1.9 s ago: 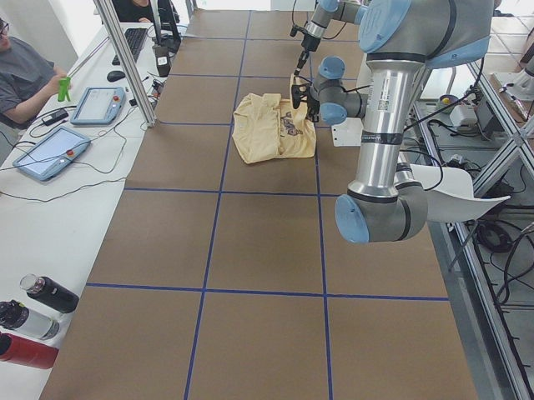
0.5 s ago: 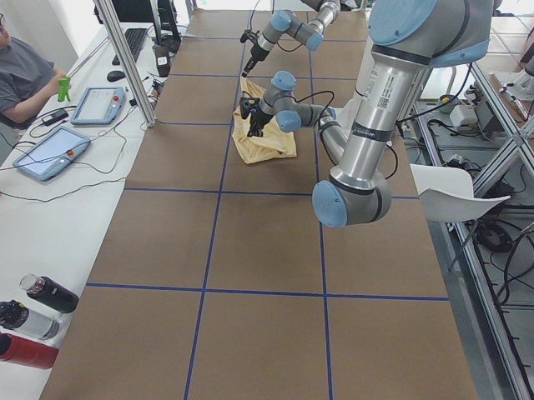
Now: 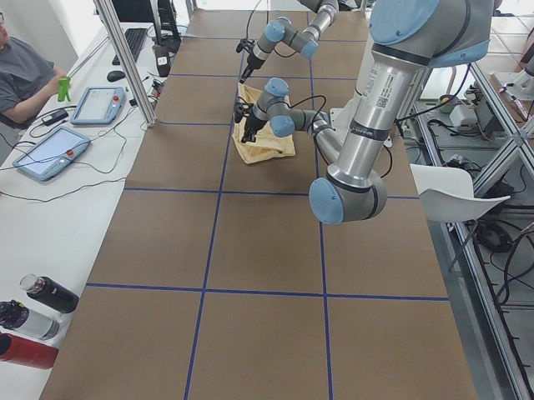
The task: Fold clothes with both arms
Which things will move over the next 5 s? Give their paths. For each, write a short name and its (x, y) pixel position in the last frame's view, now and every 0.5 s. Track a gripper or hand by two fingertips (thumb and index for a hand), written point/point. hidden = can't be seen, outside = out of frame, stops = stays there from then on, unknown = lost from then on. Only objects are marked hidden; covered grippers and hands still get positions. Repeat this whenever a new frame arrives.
yellow shirt: (262, 126) (262, 126) (262, 127) (262, 127) (262, 127) (261, 127) (261, 127) (261, 128) (257, 130) (253, 132) (243, 140)
robot's left gripper: (242, 142)/(242, 142) (237, 143)/(237, 143) (235, 149)/(235, 149) (235, 154)/(235, 145) (245, 149)/(248, 132) (267, 156)/(270, 139) (285, 161)/(288, 145) (292, 156)/(293, 149) (291, 149)/(291, 149) (264, 158)/(264, 158) (218, 172)/(218, 172)
robot's right gripper: (241, 84)/(241, 84) (239, 88)/(239, 88) (238, 91)/(239, 90) (236, 93)/(239, 88) (240, 84)/(244, 75) (247, 77)/(250, 68) stops

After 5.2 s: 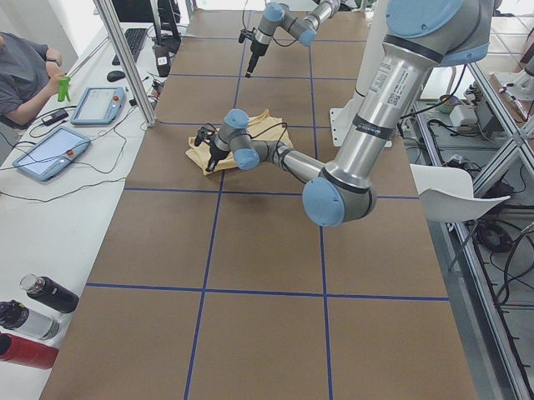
yellow shirt: (239, 143) (231, 145) (230, 147) (230, 147) (230, 147) (230, 147) (230, 147) (233, 143) (238, 139) (242, 134) (245, 131)
hand on the right: (56, 62)/(60, 66) (62, 68)/(68, 72) stops
robot's left gripper: (201, 168)/(201, 168) (183, 164)/(184, 163) (183, 174)/(192, 161) (185, 175)/(196, 160) stops
robot's right gripper: (248, 77)/(250, 69) (247, 79)/(250, 70) (235, 94)/(241, 86) (233, 115)/(240, 107) (240, 124)/(245, 117) (243, 127)/(247, 120) (244, 128)/(248, 122) (246, 127)/(247, 125) (248, 122)/(248, 122) (260, 107)/(260, 107) (270, 103)/(270, 103)

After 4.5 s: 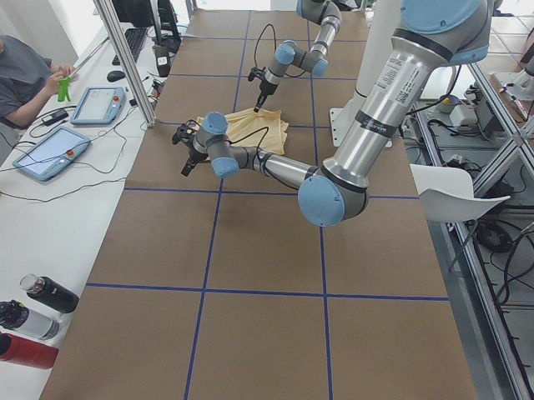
yellow shirt: (242, 134) (245, 131) (249, 128) stops
robot's left gripper: (185, 174)/(196, 158) (185, 172)/(196, 157) (187, 170)/(198, 155) (208, 157)/(217, 139) (259, 149)/(263, 131) (282, 149)/(284, 133) (284, 149)/(285, 137) (287, 150)/(288, 137) (289, 148)/(290, 138) (290, 147)/(291, 137) (290, 141)/(290, 141)
robot's right gripper: (260, 107)/(260, 107) (270, 103)/(270, 103) (272, 105)/(272, 103) (269, 104)/(272, 96) stops

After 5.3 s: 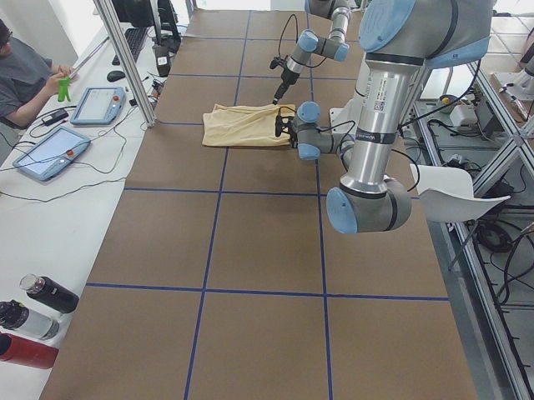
yellow shirt: (251, 126) (251, 126) (251, 126) (251, 126) (251, 126) (251, 126) (252, 125) (253, 125) (262, 125) (270, 124) (273, 124)
robot's left gripper: (290, 141)/(290, 140) (290, 140)/(290, 140) (290, 140)/(290, 140) (290, 141)/(290, 140) (290, 140)/(290, 140) (290, 140)/(290, 140) (290, 138)/(290, 137) (295, 125)/(295, 125) (316, 112)/(316, 111) (315, 108)/(314, 107) (295, 113)/(295, 112)
robot's right gripper: (277, 106)/(282, 99) (282, 113)/(289, 107) (285, 116)/(290, 112) (288, 118)/(294, 112) (289, 118)/(293, 115) (290, 117)/(291, 116) (290, 116)/(290, 116) (295, 107)/(295, 107) (318, 91)/(318, 91) (306, 86)/(306, 86) (283, 92)/(283, 91)

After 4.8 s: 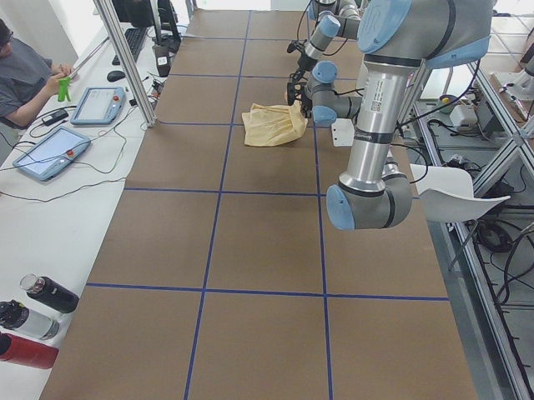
yellow shirt: (275, 124) (270, 125) (266, 125) (264, 125) stops
robot's left gripper: (303, 112)/(303, 111) (284, 116)/(284, 115) (262, 119)/(262, 118) (248, 126)/(248, 126) (245, 132)/(246, 130) (238, 136)/(243, 120) (222, 144)/(232, 128) (212, 151)/(224, 136) (189, 185)/(207, 170) (179, 240)/(198, 220) (203, 283)/(215, 256)
robot's right gripper: (291, 89)/(291, 89) (274, 93)/(274, 93) (262, 98)/(262, 98) (253, 102)/(253, 102) (247, 105)/(247, 104) (240, 102)/(246, 95) (242, 102)/(248, 94) (246, 103)/(251, 93) (245, 68)/(248, 58) (244, 31)/(244, 22) (252, 10)/(250, 2)

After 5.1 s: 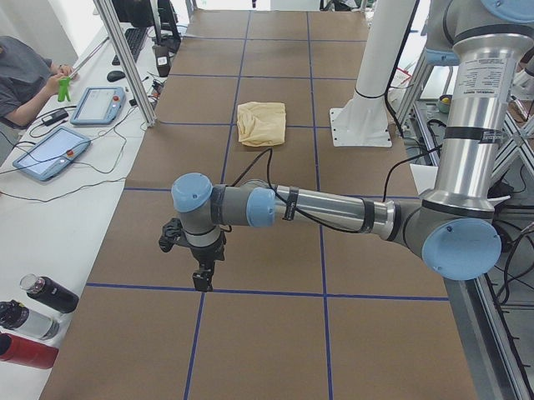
robot's left gripper: (207, 287)/(219, 259) (225, 292)/(235, 262) (234, 280)/(245, 250) (234, 281)/(244, 251) (232, 280)/(243, 251) (232, 283)/(243, 253) (233, 284)/(244, 254) (237, 286)/(247, 257) (241, 288)/(251, 258) stops
robot's right gripper: (254, 9)/(252, 1) (276, 6)/outside (282, 6)/outside (280, 5)/outside (279, 4)/outside (276, 3)/outside stops

